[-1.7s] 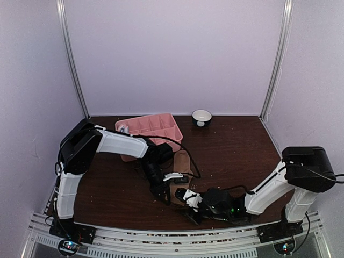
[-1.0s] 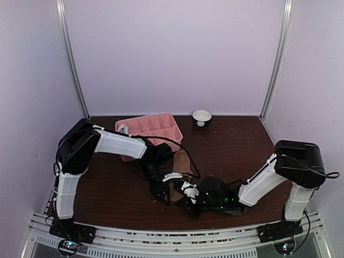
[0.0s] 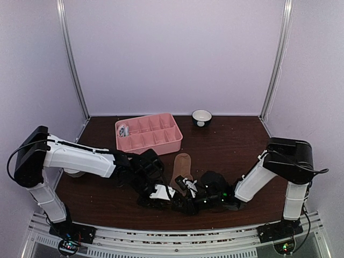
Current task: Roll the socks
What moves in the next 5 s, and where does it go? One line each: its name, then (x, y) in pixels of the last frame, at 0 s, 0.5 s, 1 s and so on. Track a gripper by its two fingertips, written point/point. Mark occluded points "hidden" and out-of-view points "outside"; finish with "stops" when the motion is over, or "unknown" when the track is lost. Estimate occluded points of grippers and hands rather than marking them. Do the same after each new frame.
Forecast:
robot's left gripper: (166, 204)/(164, 209) (166, 204)/(163, 209) (168, 200)/(165, 206) (167, 203)/(164, 208) (167, 203)/(164, 208) (170, 200)/(170, 201) (167, 201)/(167, 201) (163, 207)/(163, 207) (162, 210)/(162, 210) stops
robot's right gripper: (174, 208)/(174, 208) (175, 208)/(175, 208) (175, 208)/(176, 208) (176, 208)/(176, 208) (176, 208)/(176, 208) (178, 204)/(178, 204) (193, 201)/(199, 196) (213, 197)/(228, 190) (178, 223)/(184, 206) (170, 219)/(171, 208) (169, 214)/(169, 208)

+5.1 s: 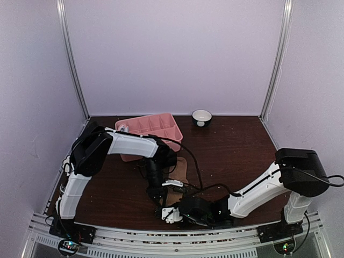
robot's left gripper: (162, 210)/(162, 210) (162, 209)/(162, 209) (156, 193)/(153, 202) (159, 189)/(155, 202) (168, 196)/(164, 207) (151, 162)/(151, 179) (151, 178)/(149, 193) (164, 202)/(163, 207) (166, 206)/(166, 208) (168, 203)/(165, 211) (169, 204)/(167, 210)
robot's right gripper: (169, 212)/(170, 207) (169, 211)/(170, 211) (170, 212)/(170, 211) (171, 211)/(171, 211) (173, 213)/(173, 212) (175, 211)/(175, 211) stops

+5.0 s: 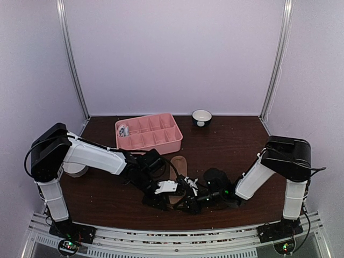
brown sock: (177, 183) (178, 182) (178, 181) (178, 181) (177, 182) (176, 181) (173, 181) (172, 181) (169, 183) stops
robot's left gripper: (169, 204)/(167, 209) (169, 205)/(169, 205) (171, 205)/(171, 205) (169, 205)/(169, 205) (168, 205)/(168, 205) (168, 205)/(168, 205) (167, 205)/(167, 205) (162, 200)/(163, 202) (152, 183)/(150, 191) (158, 201)/(154, 209) (162, 200)/(159, 206)
robot's right gripper: (177, 209)/(177, 209) (180, 206)/(180, 206) (194, 208)/(198, 204) (211, 197)/(229, 186) (182, 212)/(185, 200) (174, 212)/(174, 203) (173, 205)/(173, 201) (171, 206)/(171, 205) (169, 211)/(169, 210) stops

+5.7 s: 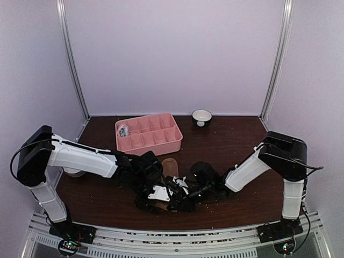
brown sock: (168, 184) (168, 184) (168, 184) (169, 184) (171, 184) (174, 183) (173, 182) (172, 182) (174, 183) (177, 186) (179, 187)
robot's left gripper: (164, 199)/(158, 213) (164, 201)/(160, 210) (164, 202)/(160, 212) (162, 202)/(160, 206) (165, 205)/(165, 205) (166, 204)/(166, 204) (164, 204)/(164, 204) (163, 203)/(163, 203) (161, 203)/(161, 203) (160, 196)/(160, 204) (154, 159)/(155, 176)
robot's right gripper: (170, 211)/(170, 210) (170, 211)/(170, 210) (170, 211)/(170, 211) (170, 211)/(170, 211) (177, 211)/(178, 208) (191, 207)/(201, 194) (196, 201)/(206, 189) (175, 205)/(178, 197) (172, 204)/(173, 203) (174, 206)/(174, 205) (177, 208)/(177, 207)

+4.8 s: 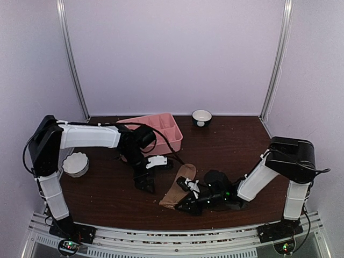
brown sock: (179, 187) (180, 187) (180, 187) (181, 187) (180, 187) (180, 187) (180, 187) (179, 187) (178, 187) (175, 187) (170, 188)
robot's left gripper: (155, 176)/(154, 193) (156, 168)/(150, 190) (171, 199)/(162, 213) (173, 203)/(172, 204) (173, 204)/(173, 205) (173, 206)/(173, 206) (174, 206)/(174, 207) (174, 207)/(174, 207) (173, 207)/(173, 207) (168, 202)/(168, 206) (159, 190)/(156, 199)
robot's right gripper: (176, 208)/(177, 207) (180, 208)/(180, 207) (181, 207)/(181, 207) (181, 207)/(182, 207) (193, 210)/(202, 195) (203, 199)/(219, 186) (187, 220)/(194, 202) (180, 211)/(182, 201) (180, 207)/(180, 205) (176, 207)/(176, 206) (172, 207)/(172, 206)

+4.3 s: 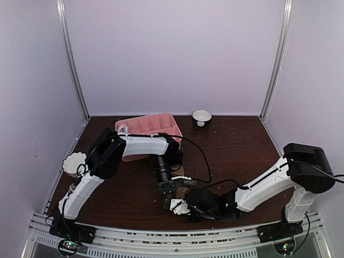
brown sock: (177, 187) (172, 188) (167, 189) (166, 189) (164, 189) (166, 188) (169, 187) (172, 186) stops
robot's left gripper: (171, 205)/(171, 207) (160, 188)/(158, 197) (159, 189)/(155, 199) (154, 174)/(151, 186) (156, 193)/(148, 211) (157, 199)/(153, 208) (158, 203)/(158, 203) (164, 199)/(164, 199) stops
robot's right gripper: (178, 207)/(178, 205) (173, 207)/(173, 206) (170, 210)/(170, 209) (168, 210)/(168, 210) (166, 210)/(166, 209) (166, 210)/(166, 209) (167, 208)/(168, 207) (183, 206)/(187, 203) (200, 194)/(217, 186) (187, 211)/(195, 193) (173, 208)/(173, 195)

